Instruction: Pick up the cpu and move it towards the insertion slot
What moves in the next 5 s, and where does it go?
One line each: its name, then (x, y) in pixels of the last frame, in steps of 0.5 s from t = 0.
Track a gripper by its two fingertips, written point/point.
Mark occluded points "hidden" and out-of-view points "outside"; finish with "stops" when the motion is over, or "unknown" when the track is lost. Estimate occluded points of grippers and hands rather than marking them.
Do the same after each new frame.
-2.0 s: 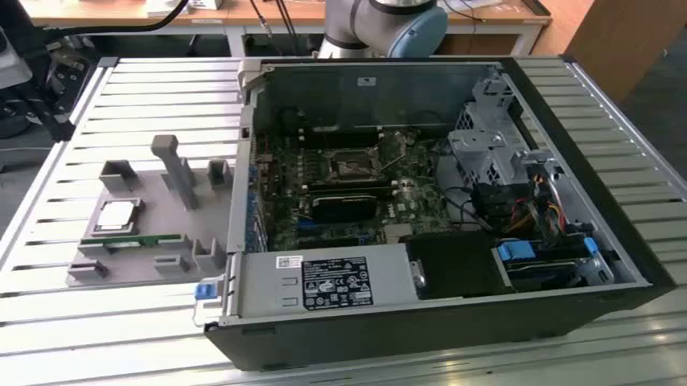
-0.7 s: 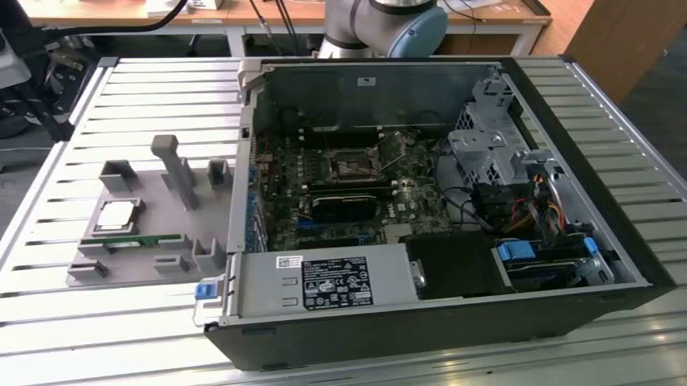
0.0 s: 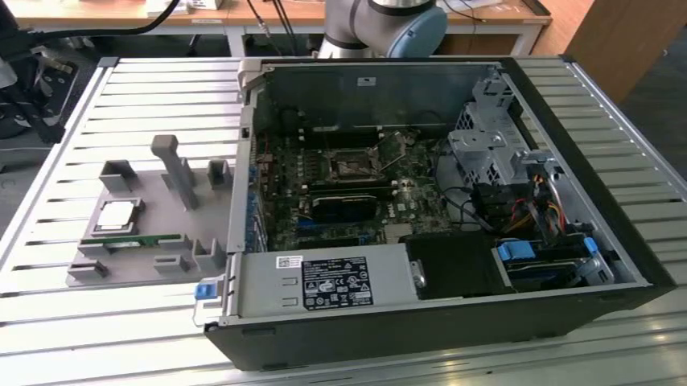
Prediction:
black two-finger gripper: (0, 139)/(55, 140) (0, 143)/(49, 144) (13, 147)/(61, 146) (34, 150)/(84, 148) (36, 155)/(90, 152) (38, 160)/(95, 157) (40, 164)/(98, 161) (43, 168)/(101, 165) (47, 173)/(105, 170) (49, 177)/(107, 173) (52, 180)/(108, 177)

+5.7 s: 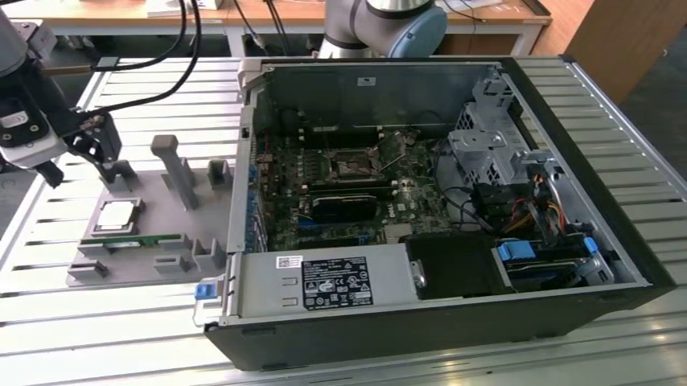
black two-finger gripper: (56, 186)/(111, 181) (58, 189)/(113, 185) (61, 193)/(115, 188) (63, 196)/(117, 192) (66, 199)/(119, 195) (69, 202)/(121, 197) (71, 204)/(123, 200) (74, 207)/(125, 203) (76, 210)/(127, 205) (79, 212)/(129, 208) (81, 214)/(131, 210)

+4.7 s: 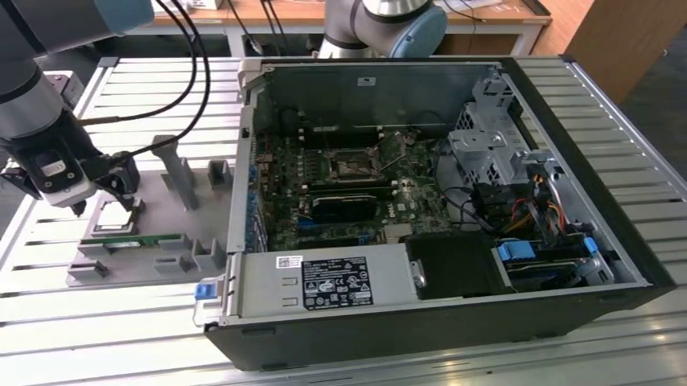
black two-finger gripper: (79, 213)/(130, 209) (81, 215)/(131, 211) (84, 217)/(133, 212) (86, 219)/(134, 214) (88, 221)/(136, 215) (91, 221)/(136, 216) stops

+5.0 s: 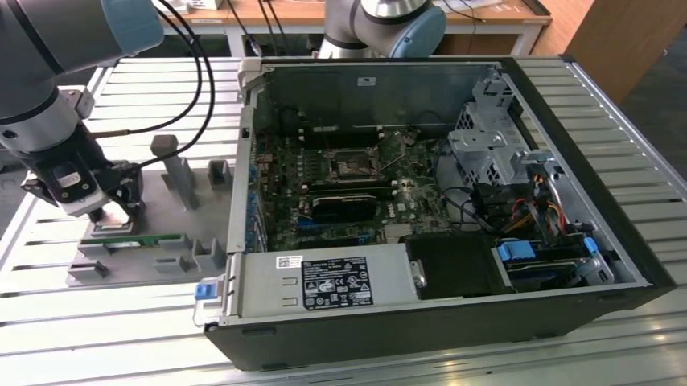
square silver CPU chip: (115, 213) (113, 212) (112, 210) (111, 208) (110, 207) (109, 206) stops
black two-finger gripper: (96, 220)/(133, 216) (94, 218)/(132, 214) (93, 216)/(131, 212) (91, 214)/(130, 210) (90, 213)/(129, 209) (89, 212)/(128, 208) stops

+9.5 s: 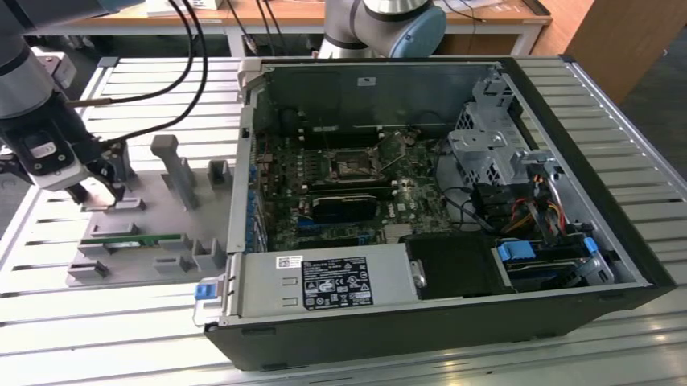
square silver CPU chip: (100, 194) (98, 193) (97, 192) (95, 191) (94, 189) (93, 187) (92, 186) (91, 184) (89, 183) stops
black two-finger gripper: (81, 202)/(119, 197) (79, 200)/(119, 196) (77, 198)/(117, 195) (77, 197)/(116, 194) (76, 196)/(116, 192) (75, 195)/(115, 191) (73, 193)/(113, 189) (71, 191)/(112, 188) (70, 190)/(111, 187) stops

